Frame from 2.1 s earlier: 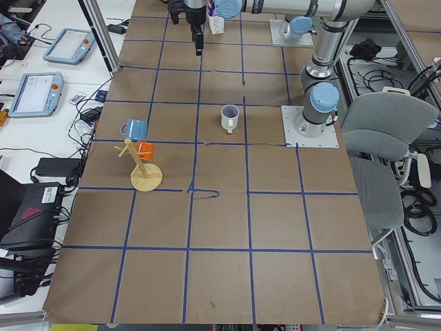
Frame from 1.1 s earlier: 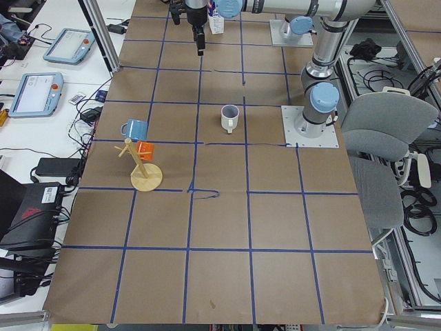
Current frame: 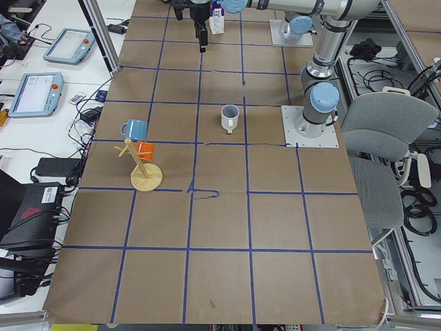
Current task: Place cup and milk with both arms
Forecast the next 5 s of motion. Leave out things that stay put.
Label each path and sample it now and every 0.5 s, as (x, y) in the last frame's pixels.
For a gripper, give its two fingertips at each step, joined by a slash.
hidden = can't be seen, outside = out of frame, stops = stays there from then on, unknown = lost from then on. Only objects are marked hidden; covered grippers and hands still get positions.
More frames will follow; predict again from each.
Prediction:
robot's left gripper: (203, 53)/(199, 40) (203, 54)/(199, 40) (203, 54)/(199, 41) (203, 54)/(199, 41) (203, 54)/(199, 41) (203, 54)/(199, 41) (204, 56)/(199, 43) (209, 73)/(206, 60) (219, 100)/(216, 87) (228, 108)/(225, 96) (231, 111)/(230, 103)
robot's right gripper: outside outside outside outside outside outside (219, 1)/outside (219, 3)/outside (222, 7)/outside stops

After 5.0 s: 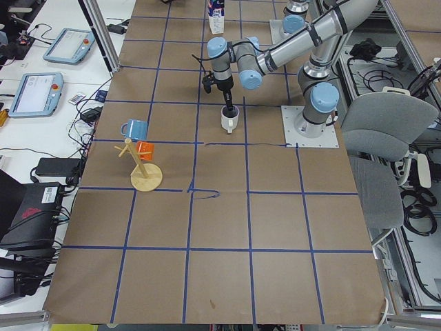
white mug: (230, 118) (227, 116) (223, 113) (211, 101) (204, 87) (200, 71) (203, 62) (216, 63) (219, 63) stops
blue and white milk carton: (216, 17) (216, 17) (216, 17) (216, 17) hidden hidden hidden hidden hidden (210, 25) (211, 32)
robot's left gripper: (231, 111)/(230, 103) (230, 109)/(230, 108) (223, 105)/(222, 104) (210, 94)/(210, 93) (198, 73)/(198, 72) (195, 59)/(194, 59) (203, 52)/(202, 51) (215, 55)/(215, 55) (217, 58)/(215, 55) (209, 50)/(202, 40) (200, 44)/(196, 32)
robot's right gripper: (223, 9)/(221, 1) (222, 9)/(220, 1) (220, 9)/(219, 0) (221, 9)/(218, 0) (218, 8)/(217, 2) (216, 6)/(215, 3) outside outside (211, 4)/(211, 0) (212, 13)/(212, 10) (213, 24)/(214, 20)

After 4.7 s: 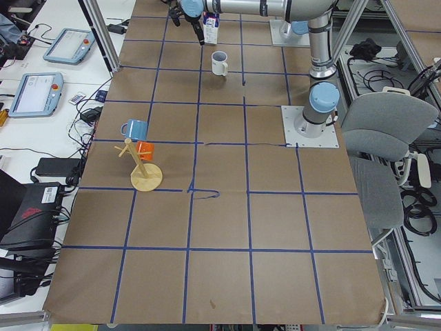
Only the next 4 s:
blue and white milk carton: (211, 27) (212, 35) (212, 44) stops
robot's left gripper: (203, 46)/(198, 35) (199, 45)/(196, 32) (209, 52)/(207, 39) (207, 56)/(206, 43) stops
robot's right gripper: (212, 17)/(213, 14) (212, 30)/(213, 27) (213, 37)/(214, 33) (216, 40)/(216, 36) (214, 39)/(216, 32) (207, 27)/(209, 18) (205, 5)/outside outside outside

